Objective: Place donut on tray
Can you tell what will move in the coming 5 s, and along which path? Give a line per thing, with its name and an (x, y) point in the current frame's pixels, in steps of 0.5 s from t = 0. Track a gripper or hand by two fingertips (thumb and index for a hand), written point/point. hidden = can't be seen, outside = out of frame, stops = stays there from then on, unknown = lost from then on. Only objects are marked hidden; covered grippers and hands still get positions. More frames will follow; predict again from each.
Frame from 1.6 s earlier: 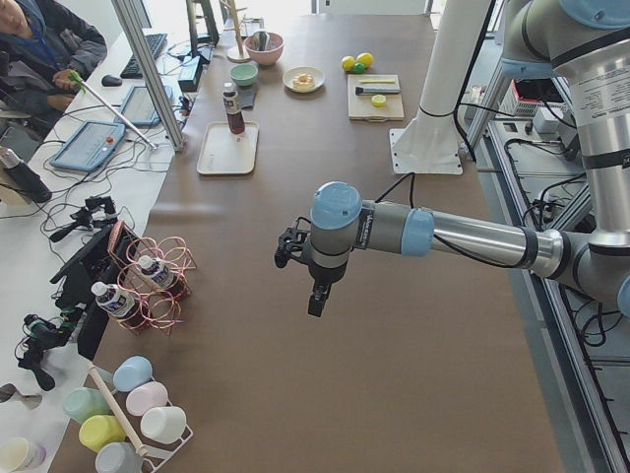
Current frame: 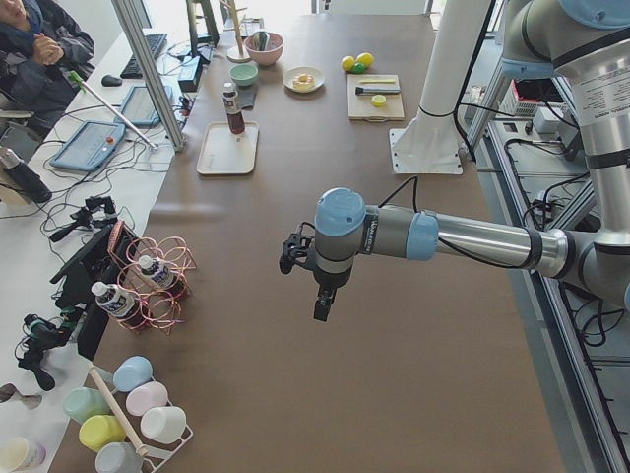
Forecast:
round cream plate: (303, 80) (303, 80) (303, 80) (303, 80) (303, 80) (303, 80) (303, 78) (303, 73) (304, 73) (305, 83) (309, 92)
hand on the left: (45, 38)/(58, 47) (44, 34)/(57, 42) (44, 30)/(56, 37) (43, 28)/(55, 34) (42, 26)/(54, 32) (42, 25)/(53, 30) (43, 26)/(54, 30) (46, 29)/(59, 32) (50, 37)/(62, 41) (67, 78)/(72, 82) (72, 94)/(75, 98)
hand on the right: (40, 36)/(36, 40) (39, 33)/(34, 36) (38, 29)/(32, 32) (40, 29)/(33, 33) (43, 30)/(34, 36) (46, 32)/(36, 39) (46, 32)/(36, 39) (44, 30)/(35, 37) (55, 28)/(52, 35) (124, 34)/(129, 37) (142, 38)/(151, 39)
robot's left gripper: (322, 316)/(332, 284) (325, 318)/(335, 285) (326, 319)/(335, 286) (324, 321)/(334, 288) (322, 323)/(332, 290) (322, 323)/(332, 290) (322, 322)/(332, 290) (315, 313)/(325, 281) (288, 251)/(295, 223) (293, 186)/(295, 161) (312, 144)/(308, 123)
robot's right gripper: (325, 9)/(323, 0) (321, 24)/(317, 16) (311, 46)/(308, 37) (302, 64)/(302, 56) (302, 70)/(303, 63) (303, 71)/(303, 66) (301, 67)/(301, 67) (301, 61)/(302, 61) (307, 64)/(307, 64) (303, 72)/(304, 72) (308, 81)/(308, 81)

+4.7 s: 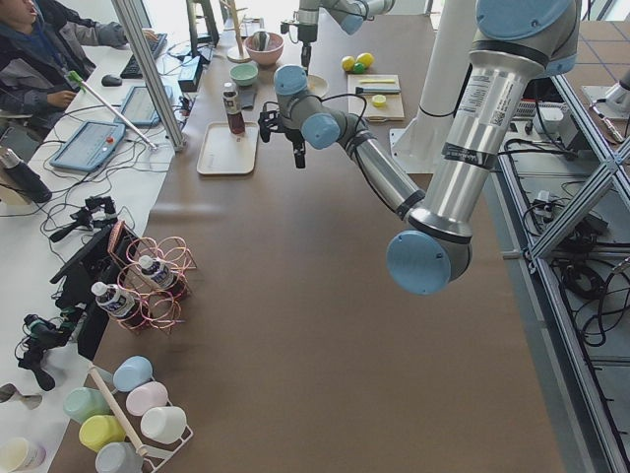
glazed donut: hidden hidden (312, 104) (313, 104) (311, 106) (301, 111) (292, 115) (271, 125) (246, 135) (232, 143) (222, 150)
round cream plate: (305, 87) (311, 94) (317, 102) (320, 104) (318, 106) (309, 112) (300, 117) (279, 126) (255, 137) (241, 144) (232, 150)
hand on the left: (73, 93)/(76, 97) (71, 95)/(74, 99) (69, 98)/(72, 101) (67, 102)/(70, 105) (64, 97)/(67, 101) (59, 77)/(63, 82) (53, 56)/(59, 62) (48, 36)/(55, 42) (43, 16)/(51, 21) (50, 24)/(57, 30) (64, 44)/(69, 51)
hand on the right: (149, 36)/(157, 37) (139, 38)/(147, 39) (129, 40)/(137, 41) (104, 57)/(107, 61) (81, 75)/(80, 82) (78, 79)/(78, 87) (74, 84)/(75, 91) (72, 81)/(75, 90) (70, 76)/(75, 87) stops
robot's left gripper: (300, 168)/(299, 144) (316, 136)/(311, 115) (321, 128)/(316, 109) (323, 126)/(319, 110) (323, 123)/(320, 114) (322, 119)/(321, 118) (313, 125)/(313, 124) (275, 145)/(275, 144) (250, 156)/(249, 155) (238, 162)/(237, 161) (235, 168)/(234, 167)
robot's right gripper: (304, 76)/(304, 76) (311, 84)/(311, 83) (320, 85)/(320, 85) (324, 85)/(324, 85) (324, 86)/(324, 85) (324, 86)/(324, 85) (319, 83)/(320, 79) (314, 80)/(317, 72) (309, 69)/(310, 59) (310, 51)/(309, 40) (310, 46)/(309, 35)

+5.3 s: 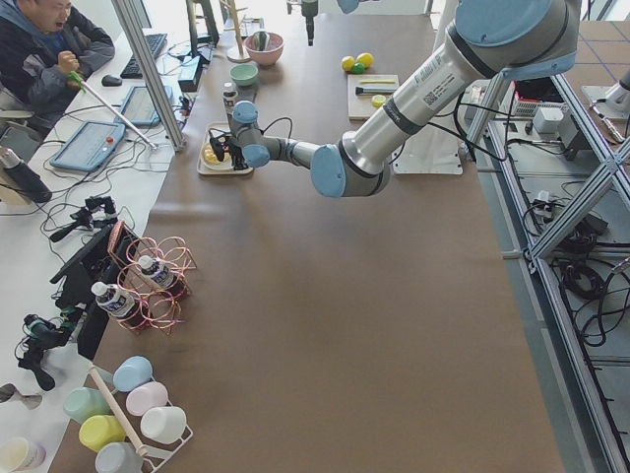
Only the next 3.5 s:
hand on the left: (73, 58)/(77, 66) (68, 69)/(73, 82) (73, 73)/(82, 88) (66, 74)/(77, 88) (65, 78)/(74, 91) (67, 78)/(76, 92) (67, 76)/(77, 91) (61, 75)/(66, 85)
robot's left gripper: (235, 169)/(234, 167) (238, 162)/(231, 145) (247, 172)/(243, 150) (250, 215)/(260, 191) (261, 270)/(280, 244) (282, 303)/(300, 274) (288, 307)/(304, 277) (283, 306)/(297, 275)
robot's right gripper: (310, 45)/(309, 35) (308, 42)/(307, 32) (305, 32)/(303, 22) (304, 22)/(301, 13) (312, 14)/(309, 5) (316, 8)/outside stops

